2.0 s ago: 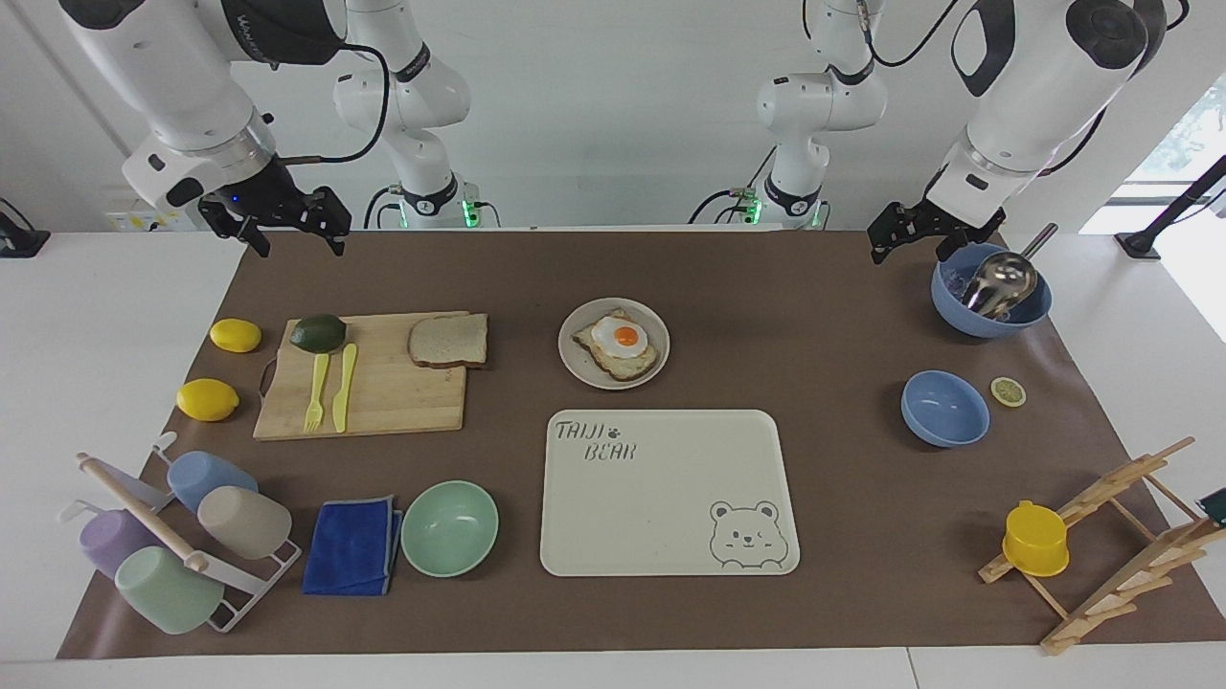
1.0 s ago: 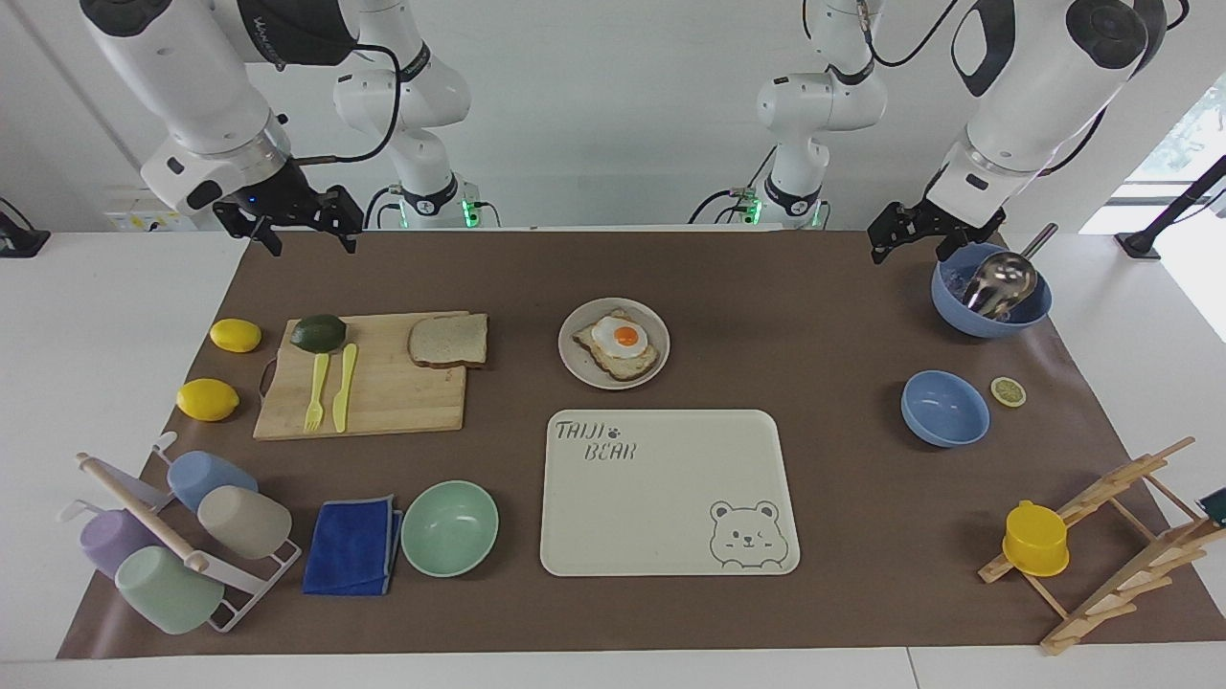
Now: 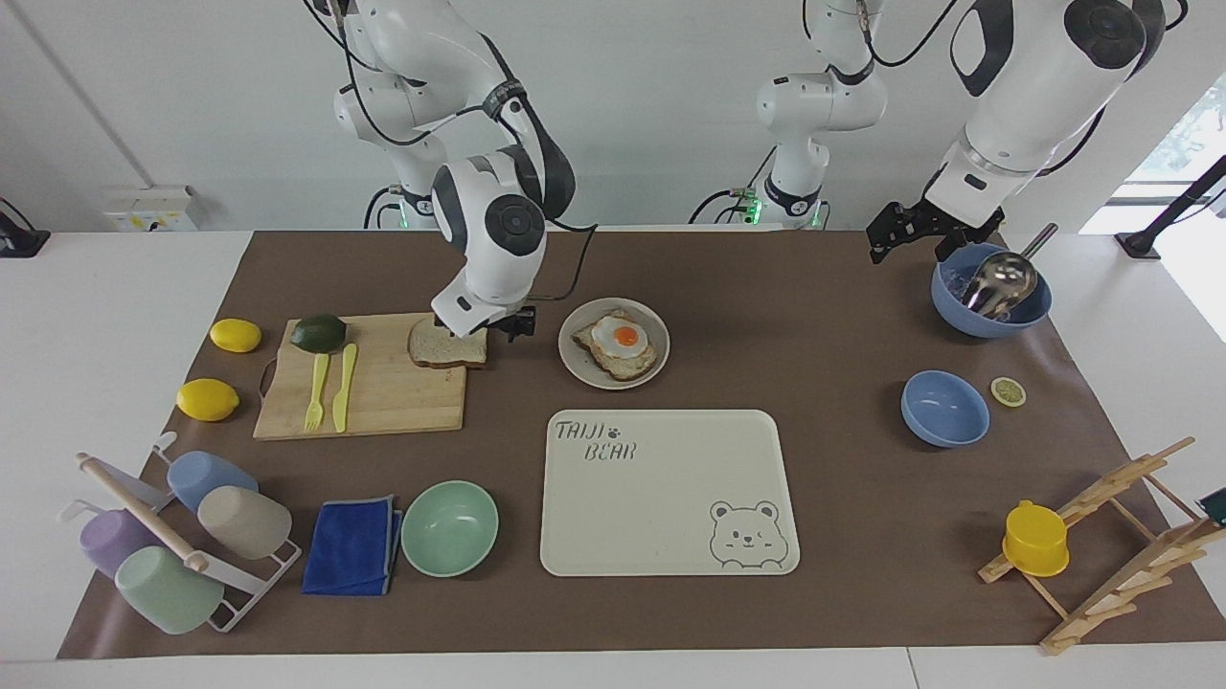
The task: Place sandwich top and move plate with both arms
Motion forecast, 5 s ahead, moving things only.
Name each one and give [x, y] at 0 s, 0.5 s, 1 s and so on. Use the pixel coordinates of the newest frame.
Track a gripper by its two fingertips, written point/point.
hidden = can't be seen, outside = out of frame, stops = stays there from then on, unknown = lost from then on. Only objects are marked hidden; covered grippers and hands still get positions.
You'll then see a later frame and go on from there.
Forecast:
plain bread slice: [448, 341] [448, 341] [448, 341] [448, 341] [460, 340] [508, 339] [570, 330] [599, 336] [605, 339] stops
robot's right gripper: [454, 332]/[508, 338] [461, 335]/[509, 342] [452, 337]/[499, 343] [451, 334]/[495, 340] [460, 333]/[481, 335] [500, 323]/[507, 324] [593, 304]/[598, 304] [615, 319]/[620, 319] [619, 320]/[624, 320] [626, 321]/[639, 320] [577, 325]/[629, 326]

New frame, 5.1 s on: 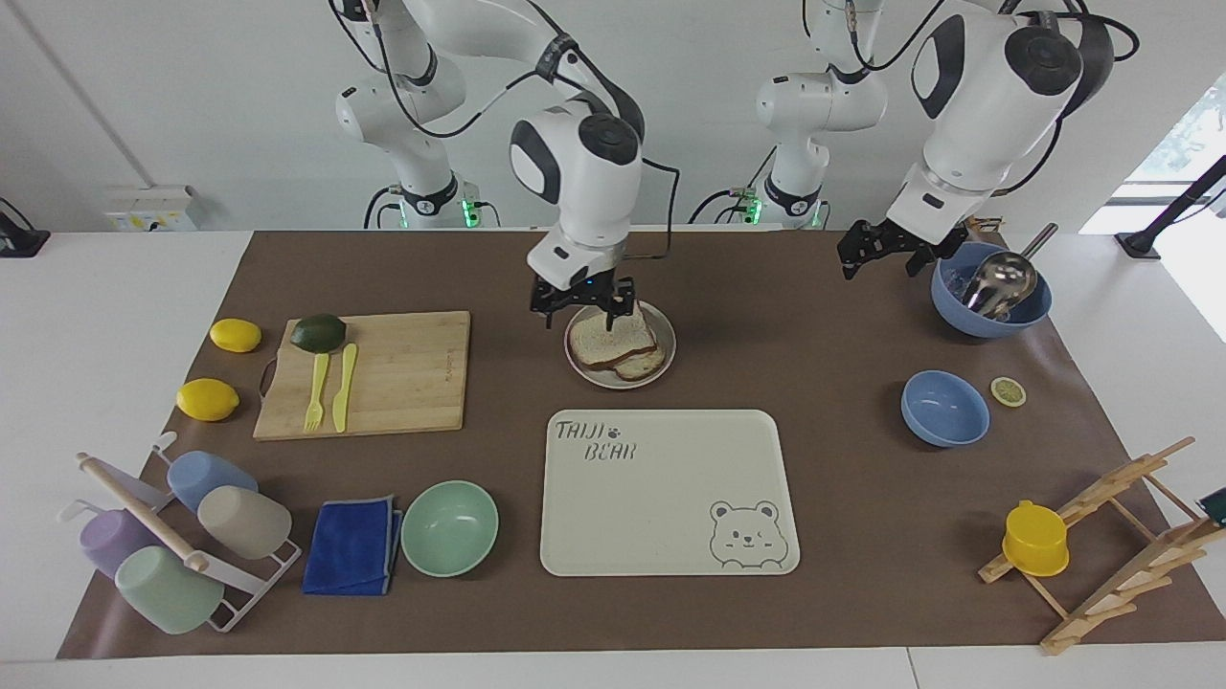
plain bread slice: [613, 337] [613, 337] [613, 337] [613, 337] [613, 337] [611, 332] [624, 343] [647, 409] [654, 467] stops
round beige plate: [621, 343] [621, 343] [621, 343] [621, 343] [621, 343] [620, 338] [635, 348] [661, 412] [667, 471] stops
toast with fried egg: [625, 344] [625, 344] [625, 344] [625, 344] [625, 344] [622, 341] [637, 354] [662, 419] [670, 478] stops
robot's left gripper: [851, 274]/[910, 270] [743, 295]/[795, 291] [667, 312]/[711, 309] [654, 320]/[690, 319] [657, 326]/[682, 325] [666, 329]/[669, 329] [679, 330]/[681, 330] [719, 391]/[721, 391] [722, 454]/[724, 453] [722, 461]/[725, 460] [718, 462]/[740, 459]
robot's right gripper: [550, 325]/[605, 328] [368, 286]/[432, 292] [290, 247]/[356, 255] [278, 257]/[343, 264] [287, 264]/[354, 268] [288, 271]/[354, 274] [254, 268]/[321, 272] [249, 265]/[317, 269] [253, 264]/[320, 268] [270, 260]/[338, 261] [262, 259]/[330, 260]

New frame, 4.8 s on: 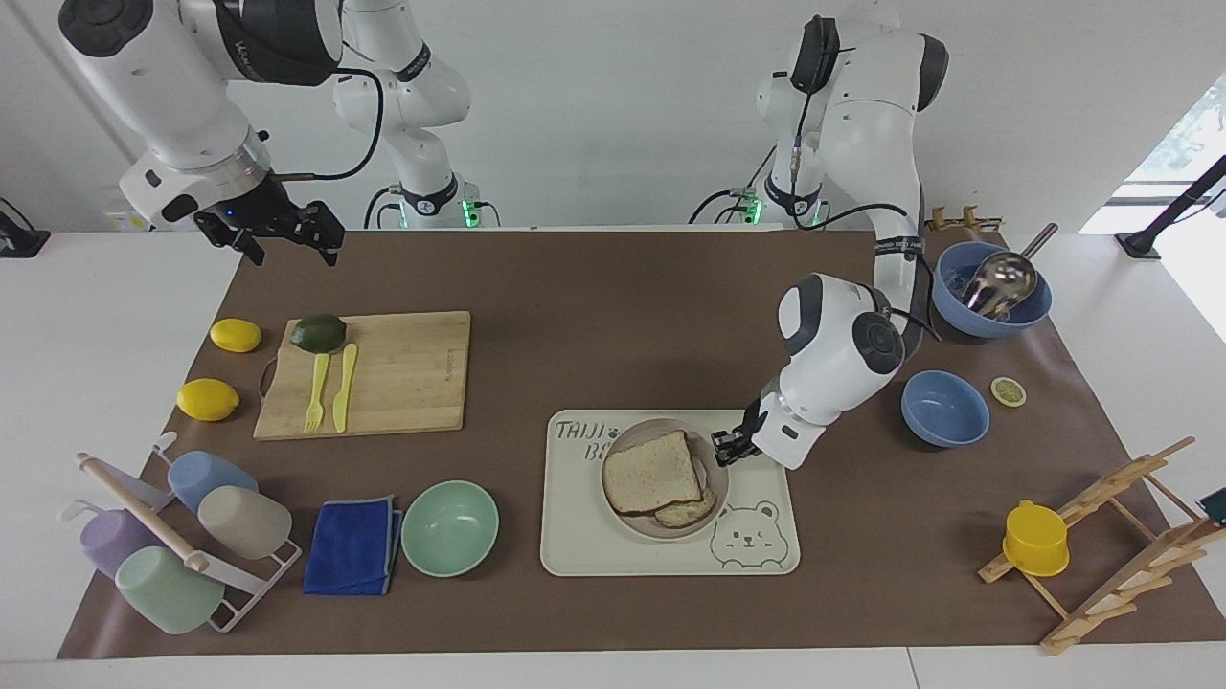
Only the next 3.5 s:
robot's left gripper: [722, 461]/[726, 461] [729, 455]/[769, 450] [814, 395]/[871, 389] [862, 313]/[925, 306] [874, 258]/[934, 252] [867, 263]/[926, 257] [861, 264]/[921, 259] unknown

